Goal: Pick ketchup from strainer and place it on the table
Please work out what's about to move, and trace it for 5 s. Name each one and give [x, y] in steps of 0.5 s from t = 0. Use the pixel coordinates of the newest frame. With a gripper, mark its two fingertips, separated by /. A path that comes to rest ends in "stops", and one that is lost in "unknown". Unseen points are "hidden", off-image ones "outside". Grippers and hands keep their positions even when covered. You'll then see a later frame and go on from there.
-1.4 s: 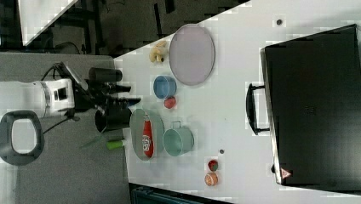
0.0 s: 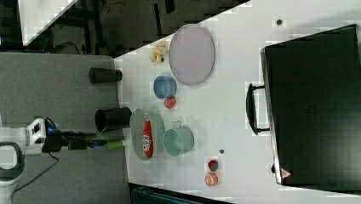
red ketchup bottle: [147, 138] [147, 138] [147, 138] [147, 138] [147, 137] [147, 136] [145, 137] [143, 123] [141, 108] [138, 94] [168, 91]
robot gripper: [107, 143]/[97, 135] [118, 144]/[109, 140] [131, 147]/[124, 145] [149, 151]/[144, 150] [152, 148]/[146, 147] [152, 145]/[147, 144] [149, 148]/[143, 147] [146, 137]/[140, 134] [143, 123]/[137, 120] [141, 110]/[134, 105] [168, 110]/[162, 104]

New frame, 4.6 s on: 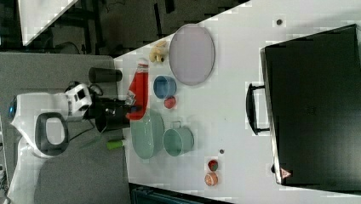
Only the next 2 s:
red ketchup bottle: [138, 92] [172, 91] [194, 97] [211, 105] [222, 111]
robot gripper: [140, 109]/[134, 103] [172, 110]/[165, 104] [192, 115]/[186, 109] [208, 121]/[203, 116] [218, 126]/[214, 120]

